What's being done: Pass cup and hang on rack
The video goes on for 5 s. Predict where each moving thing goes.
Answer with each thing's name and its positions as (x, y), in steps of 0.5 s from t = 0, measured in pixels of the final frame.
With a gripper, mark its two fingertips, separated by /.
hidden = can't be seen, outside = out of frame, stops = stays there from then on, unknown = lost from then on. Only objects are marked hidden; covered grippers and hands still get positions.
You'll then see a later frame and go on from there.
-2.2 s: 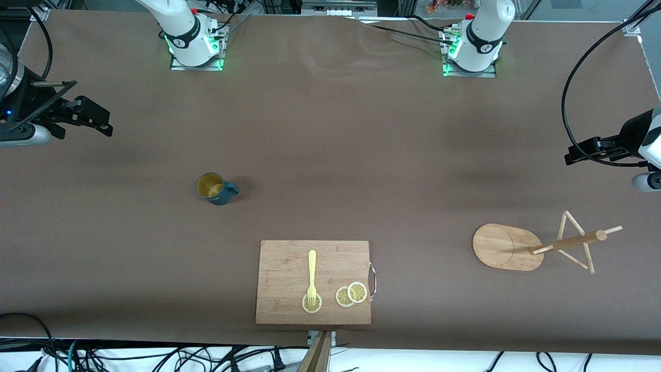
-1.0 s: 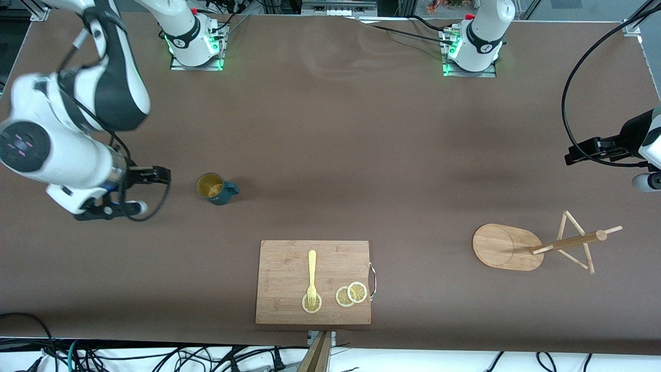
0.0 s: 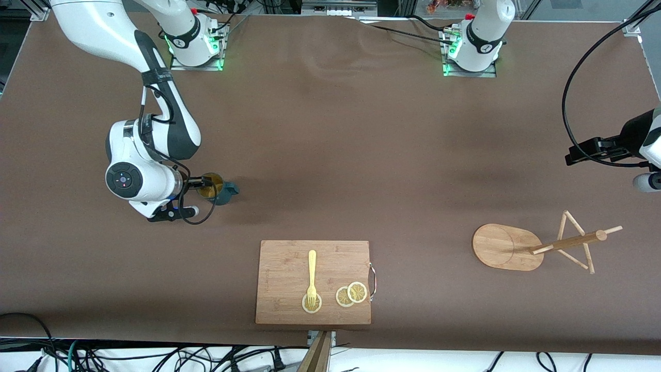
teal mug with yellow inside: (215, 189) (218, 188) (222, 186) (249, 187) (311, 181) (361, 173) (376, 164) stops
robot's left gripper: (568, 160)/(608, 157) (568, 161)/(608, 157) (567, 161)/(607, 158) (568, 162)/(608, 158) (568, 162)/(608, 158) (569, 165)/(608, 161) (565, 166)/(604, 163) (555, 167)/(594, 165) (519, 158)/(549, 171) (487, 150)/(503, 178) (449, 160)/(454, 191)
robot's right gripper: (177, 187)/(205, 184) (193, 185)/(208, 183) (205, 185)/(208, 184) (229, 187)/(230, 187) (297, 176)/(298, 176) (351, 167)/(352, 168) (362, 158)/(364, 159) (358, 156)/(371, 159) (331, 165)/(358, 175) (232, 182)/(266, 190) (125, 154)/(162, 156)

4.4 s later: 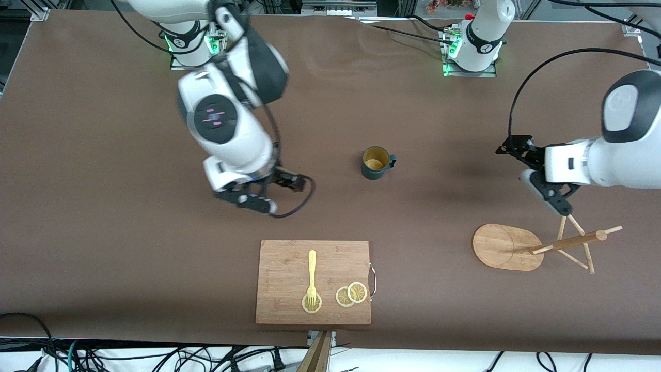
teal mug with yellow inside: (376, 162) (376, 162) (376, 162) (376, 162) (376, 162) (376, 162) (376, 162) (376, 162) (383, 168) (399, 182) (435, 183)
robot's left gripper: (497, 151)/(519, 175) (459, 158)/(466, 189) (431, 161)/(434, 190) (405, 156)/(409, 183) (395, 153)/(399, 178) (388, 150)/(391, 175) (387, 151)/(390, 173) (384, 159)/(385, 166) (387, 165)/(388, 171) (401, 173)/(404, 179) (436, 162)/(438, 167)
robot's right gripper: (261, 178)/(294, 188) (152, 167)/(189, 171) (82, 129)/(121, 129) (81, 128)/(121, 127) (76, 128)/(117, 127) (71, 126)/(113, 126) (71, 126)/(113, 126) (70, 126)/(112, 126) (68, 126)/(110, 126) stops

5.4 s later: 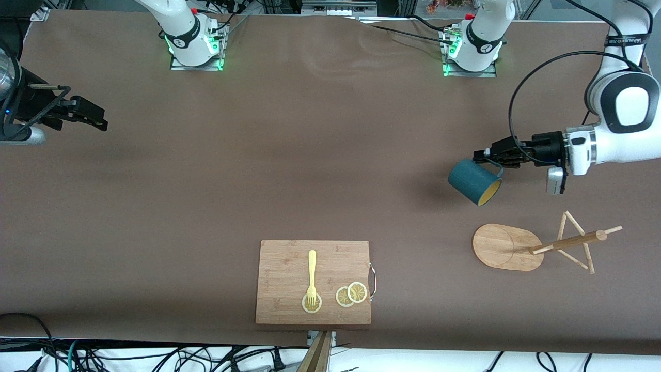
teal mug with yellow inside: (475, 181) (501, 180) (526, 185) (541, 191) (551, 199) (555, 208) (559, 214) stops
robot's left gripper: (474, 156)/(475, 159) (497, 154)/(496, 154) (530, 158)/(526, 158) (541, 165)/(536, 165) (552, 176)/(547, 175) (556, 184)/(551, 184) (561, 192)/(555, 191) (569, 198)/(553, 197) (586, 192)/(559, 192) (593, 167)/(573, 170) (589, 143)/(585, 148)

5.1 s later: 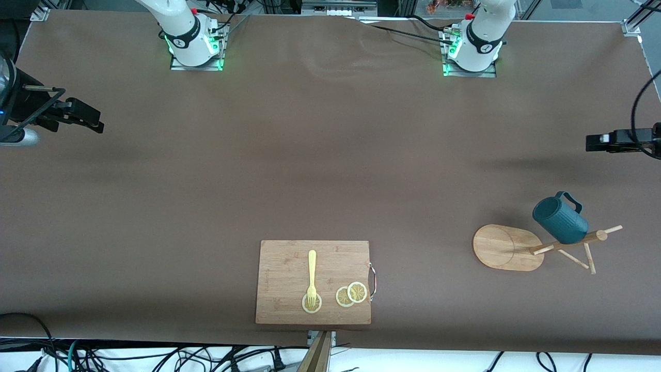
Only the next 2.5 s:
robot's left gripper: (586, 141)/(585, 147) (554, 138)/(578, 148) (549, 142)/(587, 155) (570, 130)/(614, 137) (565, 128)/(608, 130) (565, 116)/(609, 118)

